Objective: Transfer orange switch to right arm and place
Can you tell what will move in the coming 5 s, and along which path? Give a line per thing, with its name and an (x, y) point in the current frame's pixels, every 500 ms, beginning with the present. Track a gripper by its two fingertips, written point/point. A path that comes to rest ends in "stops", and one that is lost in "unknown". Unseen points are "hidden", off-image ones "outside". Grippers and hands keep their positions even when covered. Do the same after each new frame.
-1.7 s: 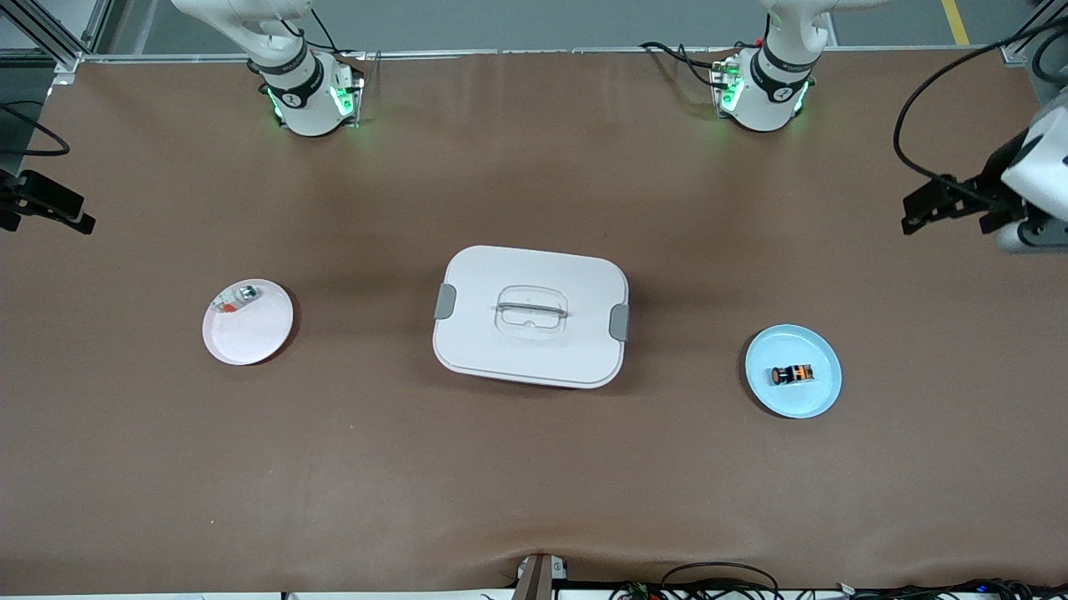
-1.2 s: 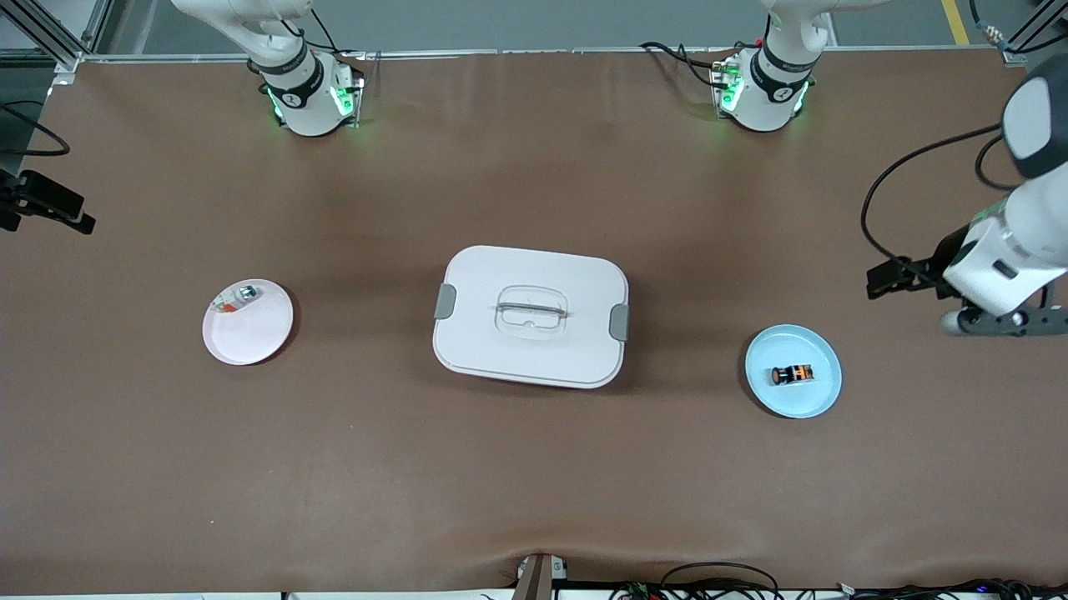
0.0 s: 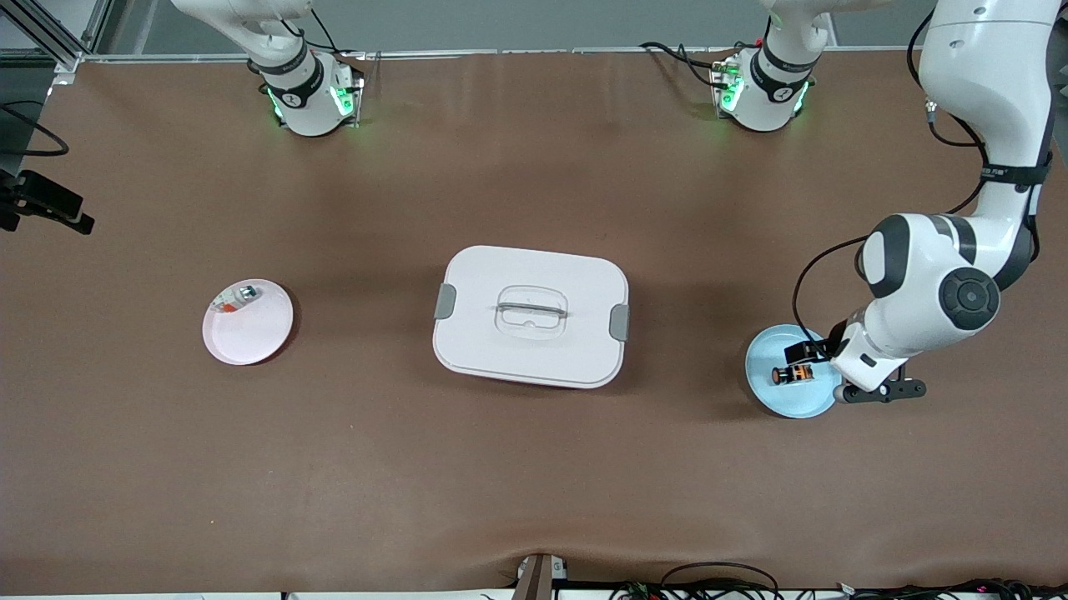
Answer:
orange and black switch: (793, 373) (793, 373) (793, 373) (793, 373) (793, 373) (786, 364) (753, 338) (686, 315) (628, 289) (575, 261) (523, 233)
robot's left gripper: (792, 361)/(839, 357) (778, 372)/(823, 368) (777, 377)/(821, 370) (775, 378)/(817, 371) (780, 379)/(812, 373) (776, 370)/(809, 362) (743, 344)/(777, 330) (677, 326)/(706, 303) (602, 284)/(624, 252) (550, 243)/(568, 204) (505, 248)/(518, 205)
robot's right gripper: (19, 225)/(89, 227) (17, 224)/(87, 227) (16, 224)/(85, 227) (16, 224)/(85, 227) (9, 223)/(78, 227) (2, 222)/(71, 227) (12, 228)/(80, 233) (61, 269)/(123, 273) (87, 287)/(146, 286) (177, 296)/(218, 291) (271, 298)/(302, 295)

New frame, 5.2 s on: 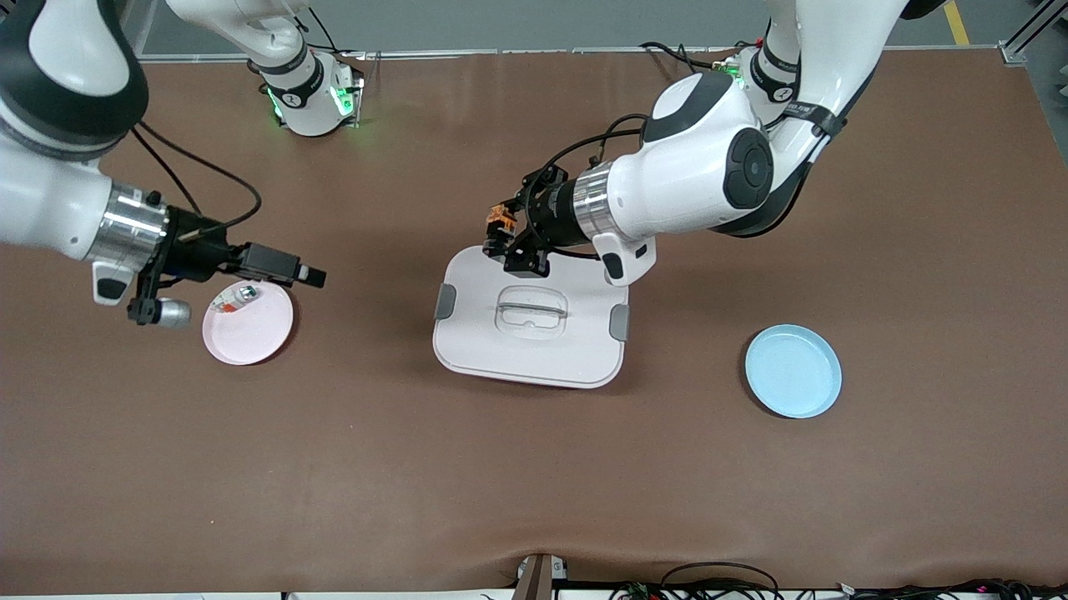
orange and black switch: (501, 222) (479, 225) (466, 223) (464, 220) (462, 218) (461, 216) (461, 215) (461, 215) (437, 230) (405, 249) (363, 268)
robot's left gripper: (493, 254)/(502, 210) (470, 264)/(478, 222) (459, 255)/(468, 213) (458, 254)/(468, 212) (458, 253)/(467, 212) (455, 251)/(465, 210) (456, 251)/(465, 210) (456, 252)/(465, 210) (458, 257)/(469, 210) (494, 292)/(508, 240) (594, 336)/(614, 287)
robot's right gripper: (295, 280)/(325, 280) (354, 242)/(390, 236) (398, 239)/(440, 228) (421, 244)/(462, 234) (425, 241)/(467, 231) (433, 236)/(475, 224) (440, 231)/(483, 219) (453, 229)/(481, 222) (461, 227)/(480, 221) (448, 234)/(467, 223) (353, 264)/(371, 247)

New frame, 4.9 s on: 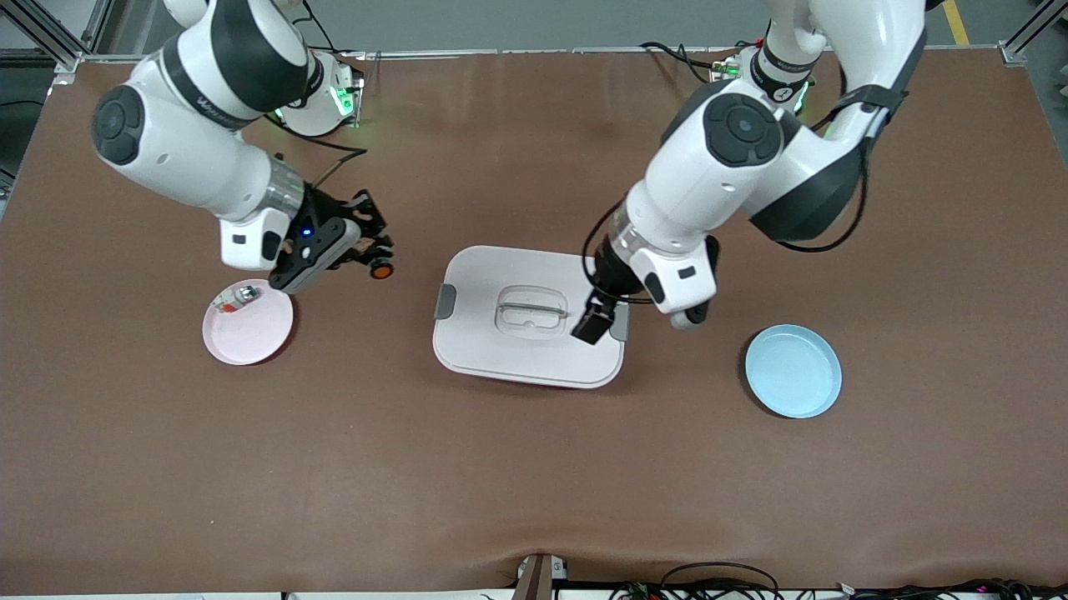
orange and black switch: (379, 265) (289, 282) (236, 295) (234, 305) (241, 307) (245, 318) (254, 325) stops
robot's left gripper: (577, 333)/(594, 282) (700, 352)/(733, 307) (790, 366)/(829, 326) (851, 353)/(904, 326) (912, 291)/(986, 278) (941, 237)/(1016, 233) (924, 216)/(999, 213) (923, 211)/(998, 208) (911, 206)/(986, 204) stops
robot's right gripper: (369, 259)/(388, 243) (269, 287)/(285, 266) (218, 305)/(229, 283) (217, 315)/(225, 295) (228, 318)/(234, 299) (229, 327)/(236, 309) (243, 333)/(249, 316) (245, 336)/(252, 317) (235, 348)/(250, 310) (207, 344)/(225, 302) (173, 319)/(202, 276)

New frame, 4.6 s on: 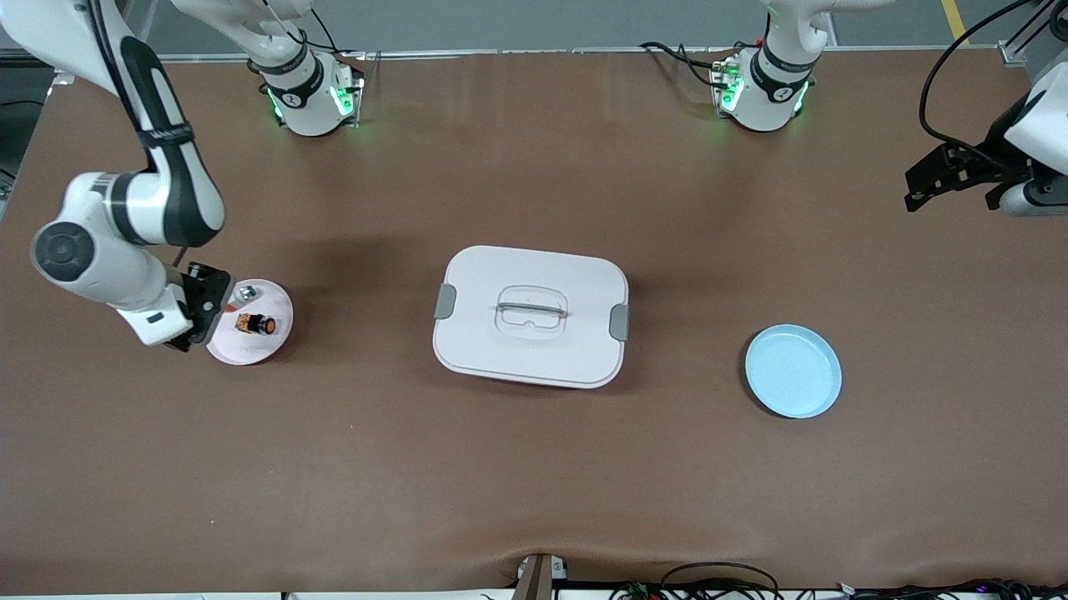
robot's right gripper: (199, 337)/(219, 293) (170, 312)/(203, 272) (138, 279)/(187, 254) (104, 272)/(162, 257) (63, 273)/(129, 263) (46, 260)/(112, 254) (43, 246)/(109, 245) (48, 237)/(114, 236) (61, 237)/(128, 235) (53, 231)/(118, 230) (59, 222)/(123, 221)

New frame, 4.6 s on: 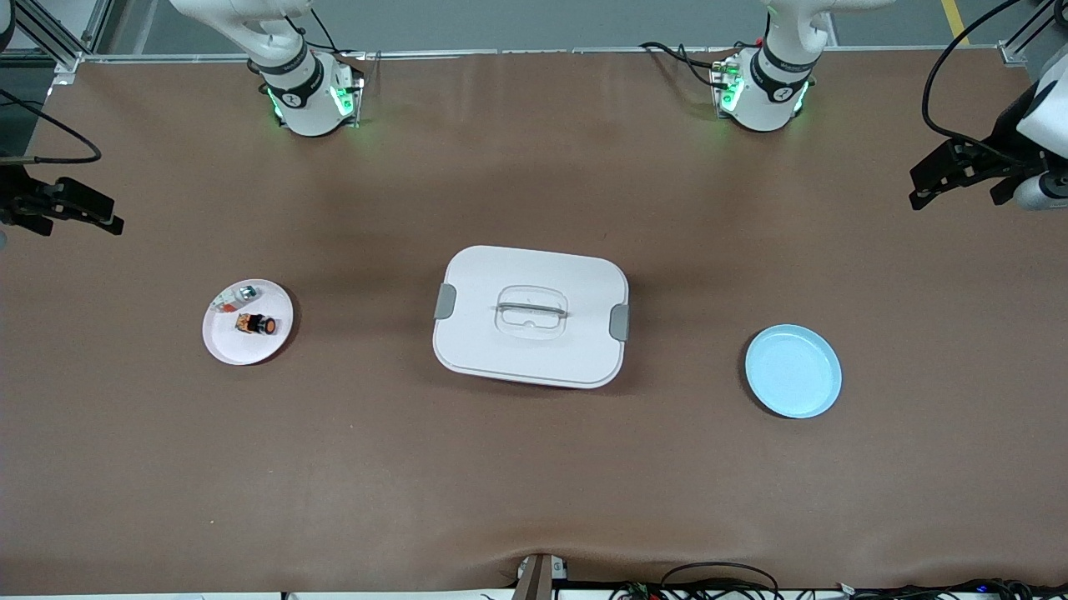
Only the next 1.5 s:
robot's right gripper: (53, 229)/(119, 228) (59, 220)/(124, 219) (55, 209)/(119, 209) (52, 199)/(116, 198)

